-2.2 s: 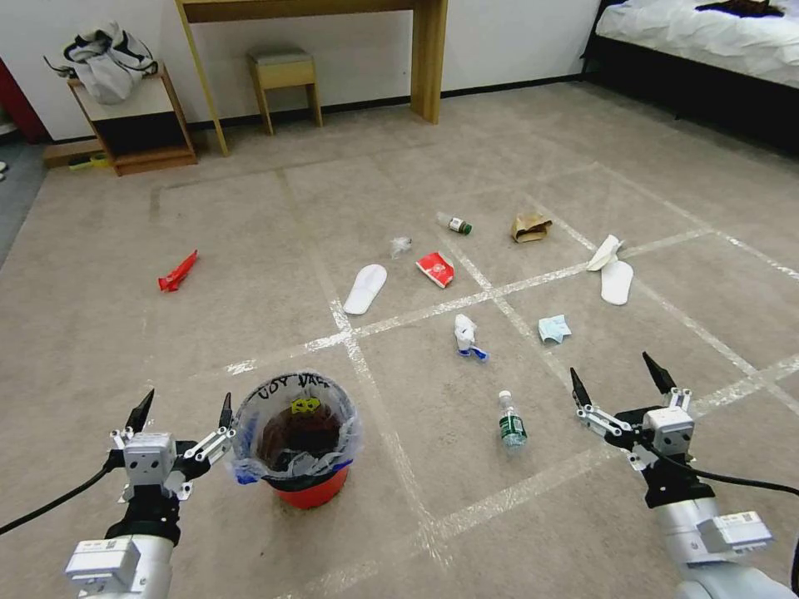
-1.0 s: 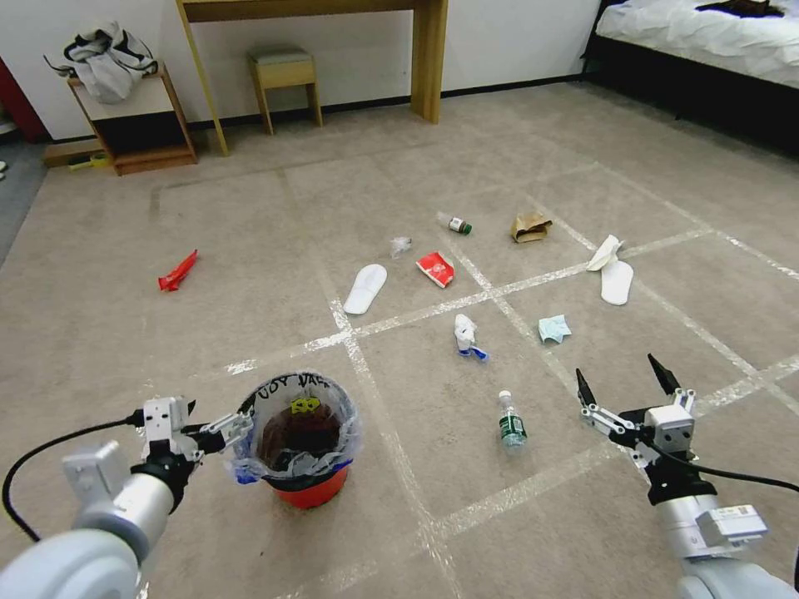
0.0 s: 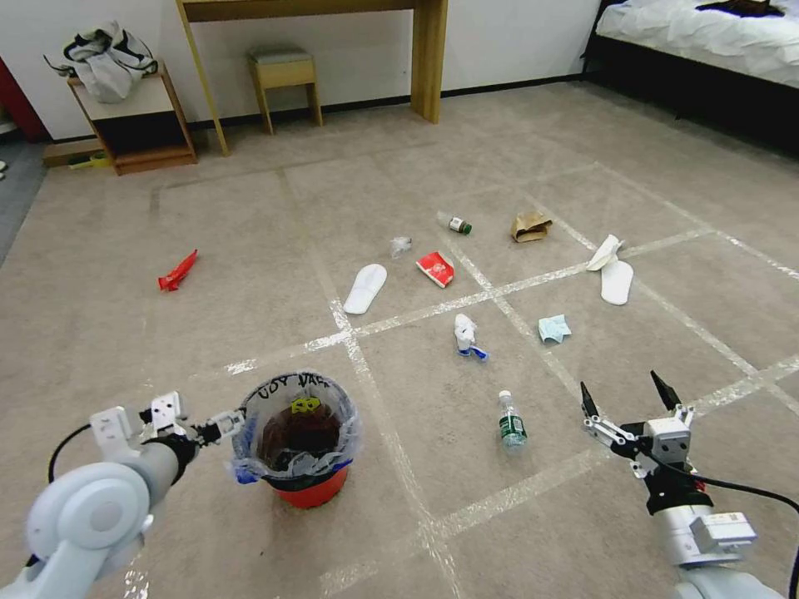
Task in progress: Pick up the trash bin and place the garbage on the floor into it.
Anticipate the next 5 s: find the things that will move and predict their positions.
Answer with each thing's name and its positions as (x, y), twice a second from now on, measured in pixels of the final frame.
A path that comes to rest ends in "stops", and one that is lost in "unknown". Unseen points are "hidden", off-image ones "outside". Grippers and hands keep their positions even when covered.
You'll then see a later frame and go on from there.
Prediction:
red trash bin with plastic liner: (297, 439) (297, 439) (297, 439) (305, 436) (313, 432) (321, 428) (322, 424) (334, 425) (354, 422) (341, 415) (328, 408)
robot's left gripper: (213, 420) (236, 445) (249, 431) (266, 436) (268, 435) (271, 438) (270, 437) (281, 434) (293, 420) (297, 403) (265, 388)
robot's right gripper: (621, 389) (624, 390) (620, 395) (622, 401) (624, 403) (629, 402) (635, 397) (650, 384) (648, 380) (617, 376) (595, 391)

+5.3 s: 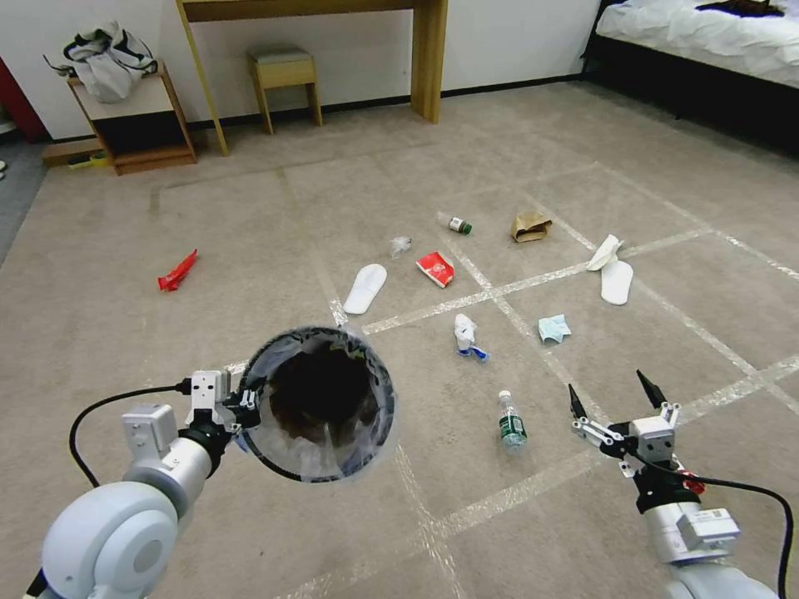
red trash bin with plastic liner: (320, 404) (333, 412) (329, 413) (320, 413) (313, 409) (311, 406) (302, 404) (287, 396) (283, 397) (282, 401) (285, 407)
water bottle with green label: (512, 423) (512, 423) (512, 423) (512, 423) (515, 434) (522, 457) (524, 465) stops
crushed red soda can: (684, 499) (684, 499) (684, 499) (684, 499) (692, 512) (708, 541) (713, 551) stops
robot's left gripper: (258, 383) (274, 396) (267, 396) (260, 399) (245, 393) (254, 392) (241, 391) (227, 385) (222, 388) (228, 393) (228, 395)
robot's right gripper: (610, 390) (608, 386) (607, 386) (599, 386) (585, 387) (599, 386) (622, 408) (542, 432) (546, 448) (545, 461) (535, 460)

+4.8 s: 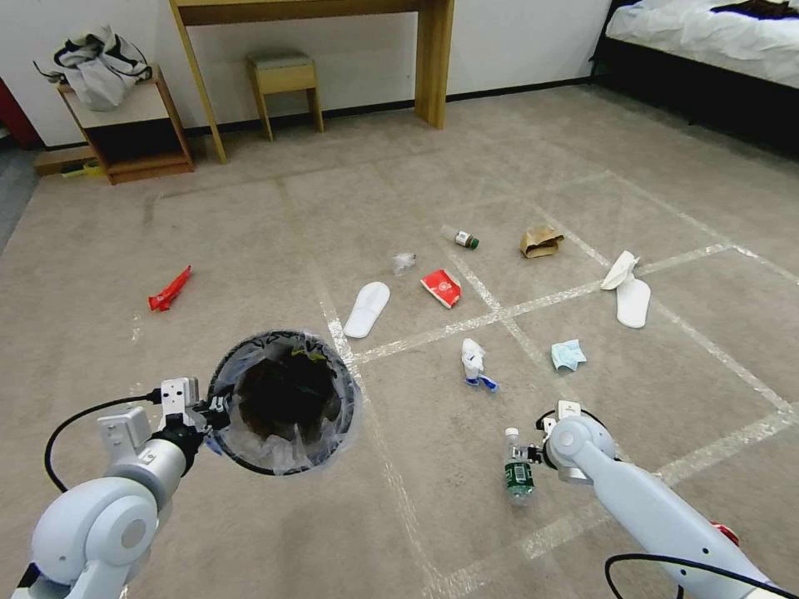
red trash bin with plastic liner: (282, 403) (282, 407) (281, 408) (286, 408) (295, 409) (313, 409) (330, 403) (365, 406) (409, 421) (447, 438) (455, 443)
water bottle with green label: (518, 469) (524, 468) (514, 465) (531, 449) (555, 413) (592, 357) (547, 297) (531, 286) (500, 300) (454, 355) (437, 394)
robot's left gripper: (227, 393) (226, 397) (226, 398) (231, 397) (237, 395) (260, 400) (276, 401) (305, 387) (356, 409) (392, 428) (390, 438)
robot's right gripper: (540, 457) (525, 464) (517, 464) (529, 461) (548, 429) (587, 365) (538, 302) (533, 286) (489, 310) (439, 376) (430, 405)

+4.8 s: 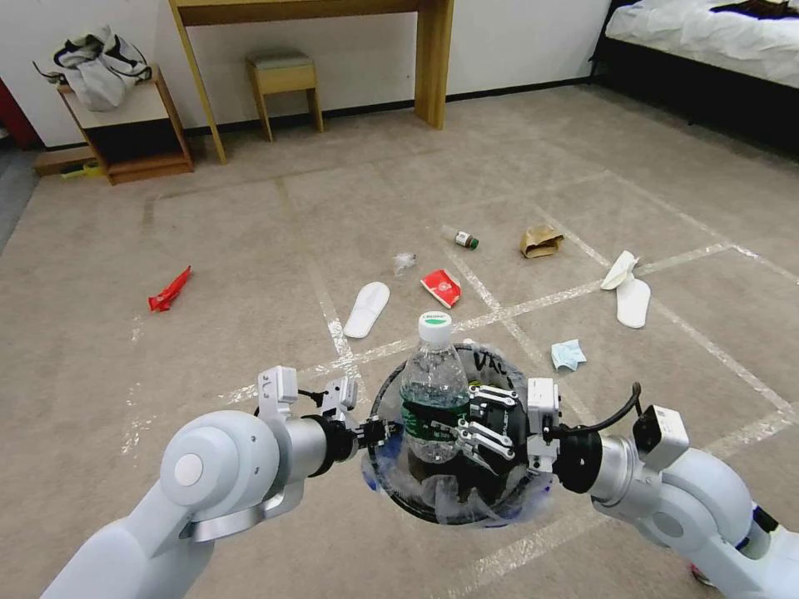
red trash bin with plastic liner: (456, 436) (453, 453) (449, 455) (447, 456) (436, 437) (351, 401) (308, 375) (313, 371) (327, 375) stops
water bottle with green label: (434, 394) (442, 393) (434, 440) (424, 463) (415, 468) (332, 431) (301, 403) (306, 402) (319, 405) stops
robot's left gripper: (393, 430) (386, 450) (381, 451) (385, 445) (364, 438) (288, 408) (247, 383) (265, 382) (274, 379) (270, 383) (274, 386)
robot's right gripper: (429, 401) (436, 400) (441, 400) (443, 411) (459, 374) (530, 299) (558, 308) (538, 299) (524, 327) (511, 327) (564, 332)

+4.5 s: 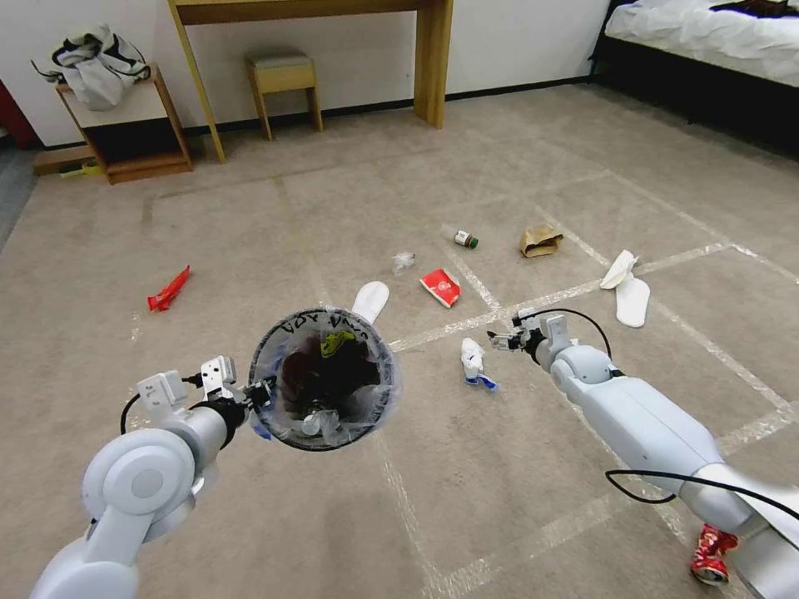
red trash bin with plastic liner: (325, 379) (326, 379) (328, 378) (320, 381) (312, 386) (317, 392) (313, 402) (306, 397) (312, 398) (318, 399) (326, 392)
water bottle with green label: (317, 407) (318, 407) (320, 407) (312, 410) (306, 414) (310, 420) (305, 429) (300, 424) (305, 424) (311, 424) (317, 417)
crushed red soda can: (714, 553) (714, 553) (714, 553) (714, 553) (714, 553) (714, 553) (714, 553) (714, 553) (720, 558) (725, 563) (710, 514)
robot's left gripper: (270, 383) (274, 386) (273, 380) (264, 384) (259, 388) (265, 393) (259, 404) (253, 400) (261, 398) (266, 398) (275, 392)
robot's right gripper: (511, 327) (564, 332) (704, 377) (793, 475) (791, 551) (775, 563) (724, 559) (724, 554) (726, 556) (725, 562) (698, 491)

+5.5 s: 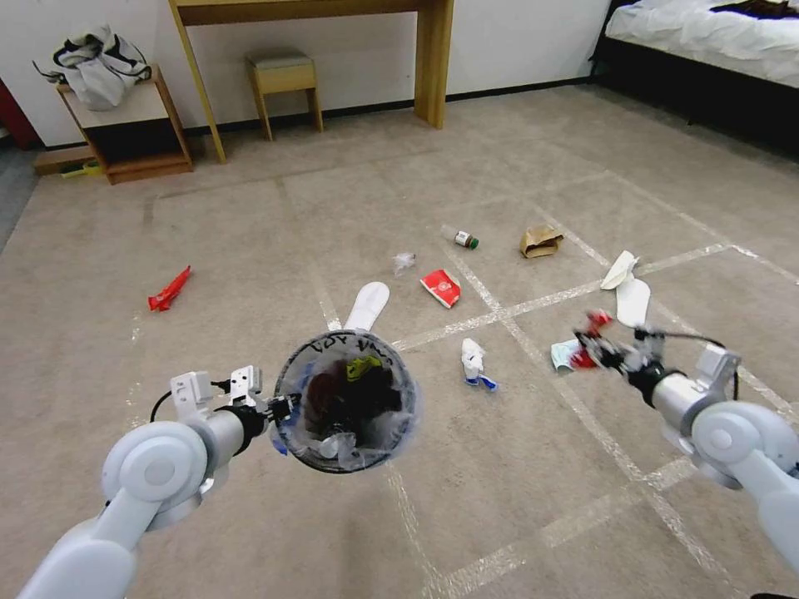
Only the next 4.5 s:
red trash bin with plastic liner: (346, 402) (392, 404) (402, 416) (413, 428) (423, 439) (431, 444) (423, 438) (403, 430) (357, 428) (303, 428)
water bottle with green label: (335, 432) (377, 434) (387, 446) (397, 457) (406, 468) (415, 473) (411, 469) (391, 460) (348, 457) (298, 456)
crushed red soda can: (591, 339) (539, 263) (503, 298) (467, 332) (437, 362) (429, 385) (419, 432) (408, 436) (363, 432) (310, 427)
robot's left gripper: (295, 400) (336, 397) (354, 408) (359, 417) (363, 426) (374, 435) (372, 430) (363, 429) (291, 424) (234, 435)
robot's right gripper: (584, 330) (539, 262) (479, 304) (446, 347) (438, 362) (433, 379) (440, 382) (445, 365) (484, 302) (496, 318)

